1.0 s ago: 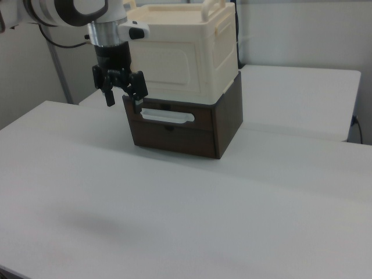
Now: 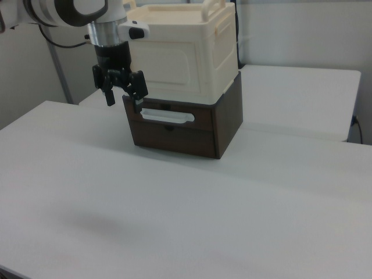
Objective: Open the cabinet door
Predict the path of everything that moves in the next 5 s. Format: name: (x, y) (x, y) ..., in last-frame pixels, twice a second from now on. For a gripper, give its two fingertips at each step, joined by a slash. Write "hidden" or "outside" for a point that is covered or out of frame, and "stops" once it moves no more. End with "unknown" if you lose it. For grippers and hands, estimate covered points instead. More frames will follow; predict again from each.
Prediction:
gripper: (138, 112)/(113, 106) (136, 112)/(112, 106) (133, 114)/(108, 108) (133, 113)/(105, 108) (133, 75)/(109, 74) (135, 71)/(115, 72) (132, 75)/(116, 77) (129, 70)/(122, 71) (131, 68)/(125, 69) stops

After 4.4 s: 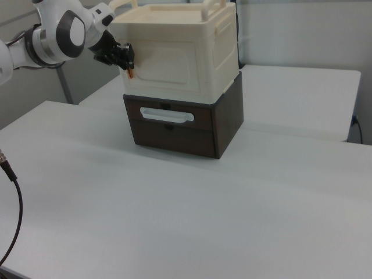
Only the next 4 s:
cream cabinet door with orange handle: (160, 65) (159, 67) (158, 68) (158, 70) (161, 77) (164, 80) (166, 82) stops
gripper: (134, 66)/(126, 68) (131, 67)/(127, 67) (128, 69)/(124, 70) (120, 79)/(116, 79) (138, 93)/(121, 93) (140, 110)/(109, 104) (128, 113)/(99, 104) (134, 110)/(109, 100) (140, 115)/(115, 106)

